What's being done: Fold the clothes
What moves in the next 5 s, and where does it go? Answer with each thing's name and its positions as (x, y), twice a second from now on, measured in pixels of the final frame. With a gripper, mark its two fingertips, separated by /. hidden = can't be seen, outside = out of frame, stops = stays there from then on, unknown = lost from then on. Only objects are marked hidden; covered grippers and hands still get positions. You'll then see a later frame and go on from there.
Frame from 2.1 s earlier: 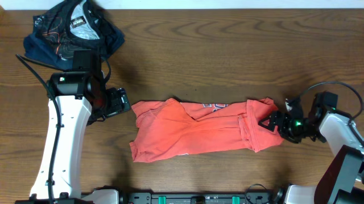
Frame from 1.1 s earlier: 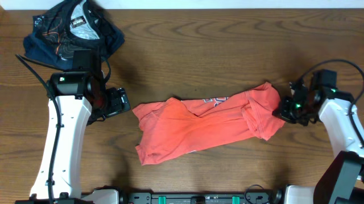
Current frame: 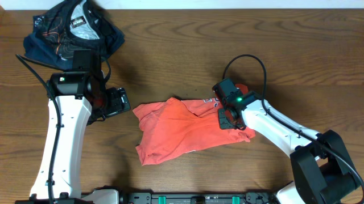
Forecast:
robot's right gripper: (231, 121)/(231, 121) (220, 126)/(227, 124) (209, 109)/(234, 104) (240, 103)/(240, 103) (224, 109)/(224, 109) (226, 113)/(226, 113) (227, 119)/(227, 119) (217, 133)/(218, 133) (219, 124)/(235, 122) (234, 113)/(255, 112) (226, 125)/(239, 124)

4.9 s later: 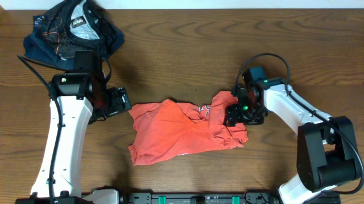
red t-shirt: (187, 129) (186, 129) (199, 126) (212, 122) (217, 121) stops
robot's left gripper: (98, 114)/(126, 105) (98, 114)/(126, 105) (98, 114)/(126, 105) (98, 114)/(126, 105) (103, 111)/(130, 102) stops
robot's right gripper: (225, 124)/(242, 123) (233, 124)/(233, 124) (256, 122)/(256, 122) (264, 122)/(274, 125) (264, 120)/(285, 126) (253, 112)/(270, 116) (239, 130)/(258, 130) (257, 138)/(257, 138) (258, 143)/(263, 143) (249, 123)/(266, 124) (263, 108)/(264, 109)

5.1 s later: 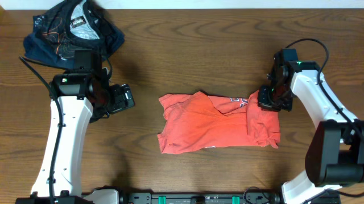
robot's left gripper: (105, 110)/(131, 101) (105, 110)/(131, 101) (105, 110)/(131, 101) (105, 110)/(131, 101) (105, 111)/(131, 101) (111, 114)/(137, 106) (130, 114)/(151, 108) (141, 117)/(160, 112) (144, 117)/(163, 112) (152, 121)/(170, 117) (157, 125)/(174, 120)
robot's right gripper: (262, 108)/(263, 108) (245, 108)/(245, 108) (252, 105)/(259, 106) (250, 136)/(254, 137) (254, 137)/(261, 139) (255, 114)/(283, 122) (274, 110)/(301, 123) stops

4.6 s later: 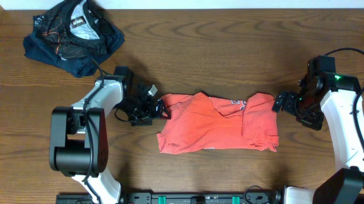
red t-shirt: (217, 124) (217, 124) (217, 124) (211, 123) (185, 117) (182, 114) (190, 115) (201, 115) (204, 115) stops
robot's left gripper: (153, 122)/(170, 118) (160, 126)/(177, 121) (175, 124)/(186, 122) (175, 125)/(176, 124) (141, 114)/(141, 114) (145, 103)/(145, 103) (174, 108)/(175, 109) (198, 107)/(199, 107) (211, 111)/(213, 112) (216, 106)/(219, 107) (211, 107)/(225, 112)
robot's right gripper: (274, 110)/(301, 123) (274, 110)/(301, 123) (274, 110)/(301, 123) (274, 111)/(301, 123) (274, 110)/(301, 123) (269, 108)/(296, 119) (260, 121)/(285, 134) (258, 120)/(282, 132) stops

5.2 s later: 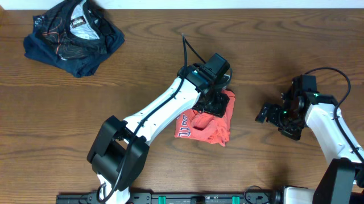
robot's left gripper: (213, 108)/(227, 113) (202, 95)/(222, 104) (185, 94)/(206, 97) (192, 103)/(211, 103) (194, 104)/(211, 102) (197, 102)/(213, 100) (210, 103)/(219, 102) (217, 98)/(219, 98) (195, 97)/(212, 96) (194, 106)/(211, 104) (199, 107)/(216, 104)

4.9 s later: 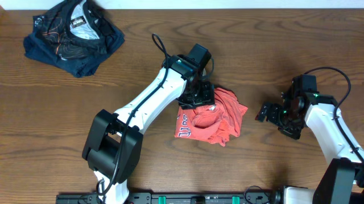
robot's left gripper: (199, 106)/(216, 104) (198, 111)/(215, 109) (210, 105)/(215, 104) (221, 96)/(225, 96) (231, 94)/(239, 94) (233, 89)/(246, 90) (208, 101)/(227, 107) (191, 117)/(208, 126) (196, 123)/(208, 129) (210, 132)/(211, 133) (220, 147)/(220, 148)
robot's right gripper: (256, 118)/(280, 130) (256, 118)/(280, 131) (256, 118)/(280, 130) (257, 118)/(280, 130) (257, 118)/(280, 130) (257, 118)/(280, 130) (257, 118)/(280, 131) (255, 126)/(278, 138) stops

